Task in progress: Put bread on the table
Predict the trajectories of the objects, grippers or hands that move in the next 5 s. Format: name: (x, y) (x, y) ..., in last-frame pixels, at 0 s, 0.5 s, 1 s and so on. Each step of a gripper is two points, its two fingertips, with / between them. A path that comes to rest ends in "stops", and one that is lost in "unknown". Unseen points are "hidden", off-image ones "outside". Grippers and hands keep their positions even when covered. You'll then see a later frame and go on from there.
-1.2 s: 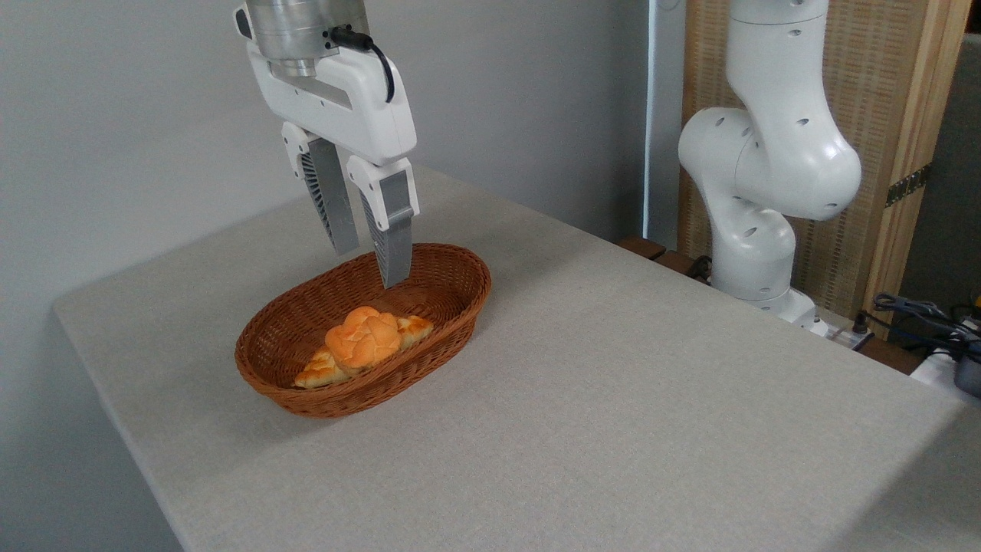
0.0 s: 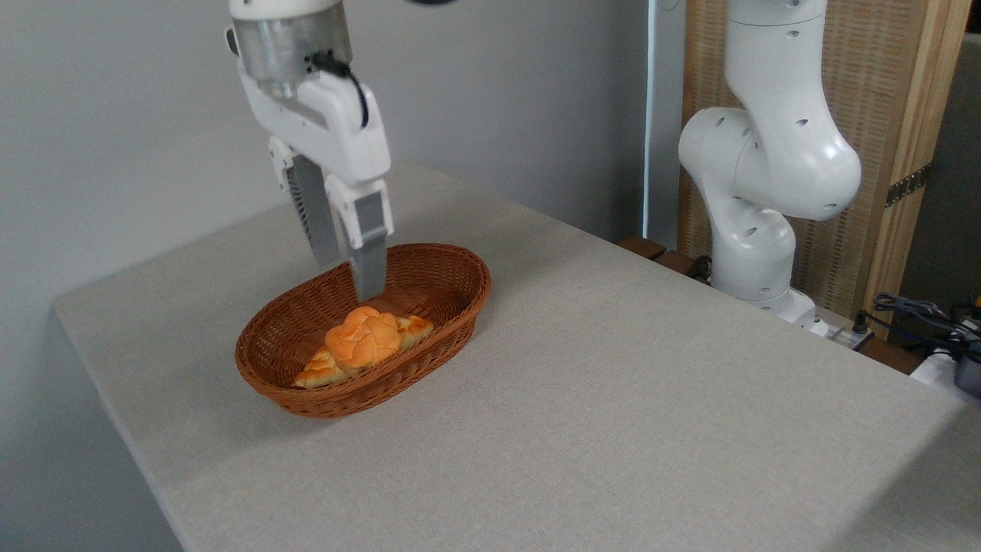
robot gripper: (328, 264)/(369, 297) (327, 285)/(363, 321) (327, 304)/(357, 342) (331, 310)/(356, 347) (333, 313)/(355, 348) (337, 317)/(354, 345) (341, 320)/(353, 342) (343, 323)/(353, 340) (340, 321)/(349, 334) (335, 312)/(344, 320) (336, 299)/(345, 305)

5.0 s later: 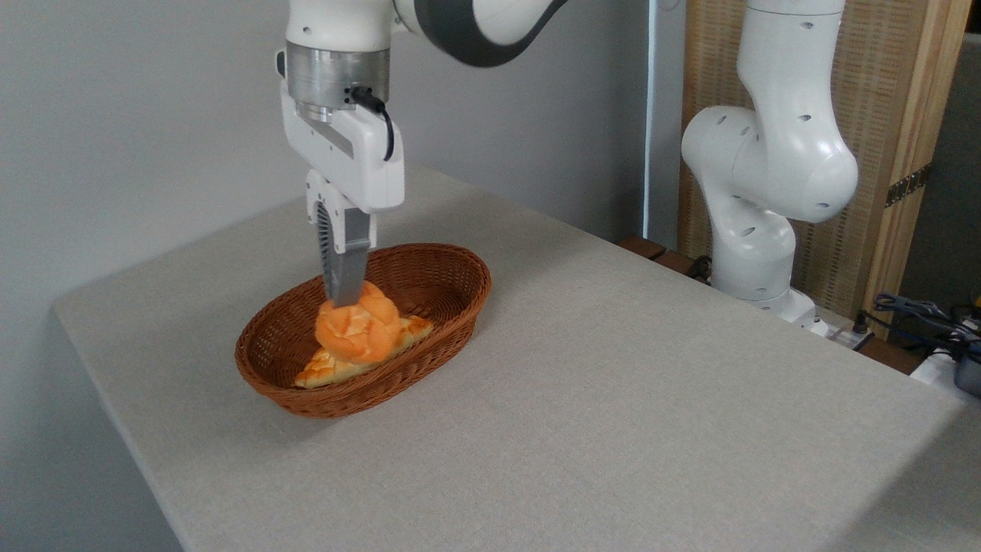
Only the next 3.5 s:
round orange bread roll: (359, 324) (426, 398) (490, 485) (471, 469) (451, 453) (443, 446) stops
robot gripper: (336, 299)/(345, 305) (391, 353)/(406, 362) (443, 412)/(463, 426) (402, 349)/(435, 373) (361, 285)/(407, 320) (343, 242)/(390, 282) (349, 236)/(393, 272) (343, 238)/(388, 271)

